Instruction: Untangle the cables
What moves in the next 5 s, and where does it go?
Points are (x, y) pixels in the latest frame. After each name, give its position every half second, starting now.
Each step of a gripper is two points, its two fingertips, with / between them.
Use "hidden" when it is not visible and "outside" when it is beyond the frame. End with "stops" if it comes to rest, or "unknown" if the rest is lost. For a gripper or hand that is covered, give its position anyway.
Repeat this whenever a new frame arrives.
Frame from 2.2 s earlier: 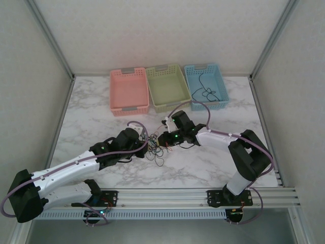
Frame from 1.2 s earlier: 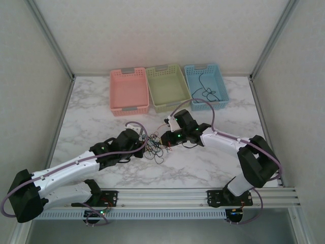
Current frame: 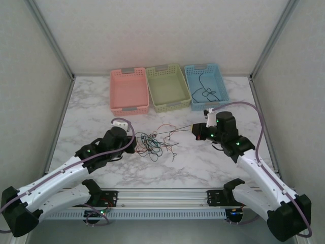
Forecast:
black cable: (169, 137) (166, 142) (162, 144) (162, 144) (162, 144) (161, 142) (159, 136) stops
robot's left gripper: (133, 135)/(133, 135) (139, 137)/(139, 137) (140, 137)/(141, 137) (141, 137)/(141, 137) (141, 136)/(141, 136) (139, 136)/(142, 136) (124, 129)/(137, 129) (139, 130)/(149, 133) (150, 127)/(159, 132) (152, 124)/(159, 130) (156, 124)/(164, 132)
robot's right gripper: (194, 121)/(194, 121) (183, 126)/(187, 126) (172, 130)/(179, 129) (156, 143)/(163, 139) (154, 137)/(159, 133) (157, 135)/(157, 135) (163, 120)/(163, 120) (158, 125)/(158, 125) (157, 126)/(157, 126) (156, 125)/(156, 125) (159, 122)/(159, 122)

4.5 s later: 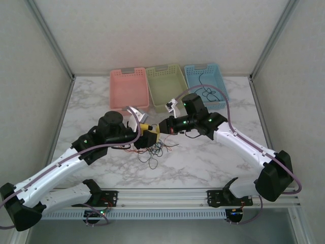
black cable: (157, 136) (158, 134) (160, 134) (163, 134) (165, 133) (166, 131) (166, 129) (169, 128) (173, 127) (177, 123) (187, 111)
robot's left gripper: (152, 124)/(159, 130) (156, 124)/(164, 132) (161, 124)/(168, 133) (163, 132)/(167, 137) (165, 134)/(165, 134) (159, 131)/(159, 131) (142, 131)/(142, 131) (143, 125)/(144, 125) (151, 122)/(151, 122) (165, 116)/(165, 116) (192, 80)/(192, 80)
robot's right gripper: (156, 125)/(156, 125) (159, 122)/(159, 122) (160, 121)/(160, 121) (163, 121)/(163, 121) (165, 119)/(165, 119) (172, 120)/(172, 120) (195, 116)/(195, 116) (192, 115)/(192, 115) (189, 116)/(189, 116) (188, 114)/(188, 114) (197, 100)/(197, 100)

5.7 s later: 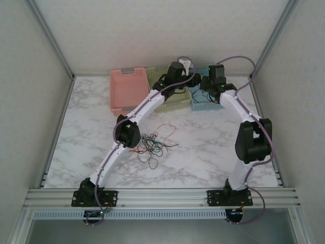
robot's left gripper: (199, 74)/(203, 74) (196, 74)/(203, 74) (174, 64)/(184, 65) (129, 103)/(139, 103) (119, 118)/(130, 118) (113, 122)/(125, 122) (108, 125)/(122, 125) (109, 136)/(122, 133) (125, 144)/(135, 141) (131, 143)/(142, 140) (136, 142)/(143, 140)
robot's right gripper: (207, 77)/(210, 79) (209, 77)/(215, 81) (192, 80)/(201, 83) (181, 86)/(190, 85) (189, 86)/(189, 86) (189, 85)/(189, 85) (207, 86)/(207, 86) (203, 86)/(212, 89) (163, 125)/(170, 125) (153, 129)/(160, 128) (155, 129)/(155, 129)

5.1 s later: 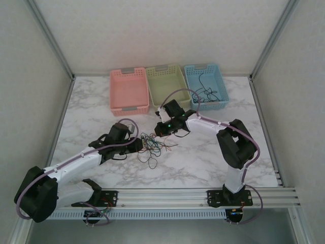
black cable: (150, 156) (149, 155) (141, 137) (132, 120) (169, 81) (203, 74) (201, 85) (200, 93) stops
green cable: (150, 144) (153, 141) (165, 138) (176, 135) (177, 136) (178, 136) (178, 136) (177, 137) (173, 139) (171, 139) (171, 139)
dark green cable: (157, 145) (159, 144) (170, 141) (180, 138) (181, 138) (181, 138) (181, 138) (181, 139) (178, 140) stops
orange cable: (135, 145) (139, 143) (151, 132) (164, 122) (165, 121) (166, 121) (166, 121) (165, 123) (164, 125) stops
red-orange cable: (164, 137) (164, 137) (171, 136) (178, 135) stops
robot's left gripper: (138, 142)/(142, 141) (135, 140)/(135, 140) (110, 126)/(110, 126) (115, 106)/(115, 106) (164, 60)/(164, 60) (195, 59)/(195, 59) (194, 81)/(201, 79) (189, 70)/(198, 69) (158, 109)/(168, 108) (157, 121)/(166, 118) (156, 121)/(164, 118)
robot's right gripper: (155, 129)/(155, 129) (162, 127)/(162, 127) (190, 128)/(190, 128) (191, 130)/(191, 130) (192, 133)/(192, 133) (192, 134)/(192, 134) (192, 135)/(192, 135) (191, 132)/(191, 132) (189, 131)/(189, 131) (184, 135)/(184, 135) (185, 135)/(185, 135)

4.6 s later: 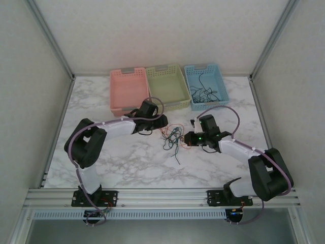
robot's left gripper: (157, 121)/(166, 119) (156, 121)/(164, 118) (159, 120)/(163, 119) (160, 119)/(160, 119) (154, 111)/(154, 111) (98, 101)/(98, 101) (131, 123)/(141, 121) (158, 131)/(168, 128) (167, 123)/(174, 120) (169, 124)/(171, 123) (161, 117)/(162, 117)
robot's right gripper: (185, 135)/(185, 135) (185, 135)/(185, 135) (186, 135)/(186, 135) (185, 135)/(185, 135) (186, 134)/(186, 134) (191, 134)/(191, 134) stops

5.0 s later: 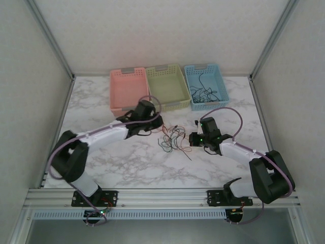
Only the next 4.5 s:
green cable: (167, 143) (120, 136) (95, 154) (102, 155) stops
dark green cable: (176, 139) (117, 130) (123, 131) (128, 141) (139, 145) (139, 146) stops
orange cable: (160, 129) (138, 130) (108, 154) (95, 164) stops
red-orange cable: (178, 138) (123, 128) (127, 131) (129, 143) (140, 142) (139, 144) (139, 145) (139, 144) stops
robot's left gripper: (161, 117)/(161, 117) (107, 106)/(107, 106) (114, 113)/(114, 113) (134, 116)/(134, 116) (139, 127)/(139, 126) (137, 128)/(137, 128) (134, 132)/(134, 132) (133, 132)/(134, 132) stops
robot's right gripper: (191, 134)/(191, 134) (191, 127)/(191, 127) (192, 132)/(194, 133) (176, 132)/(182, 132) (157, 136)/(163, 135) (145, 134)/(151, 133) (138, 133)/(143, 132) (135, 132)/(140, 131) (135, 135)/(140, 133) (133, 133)/(138, 131)

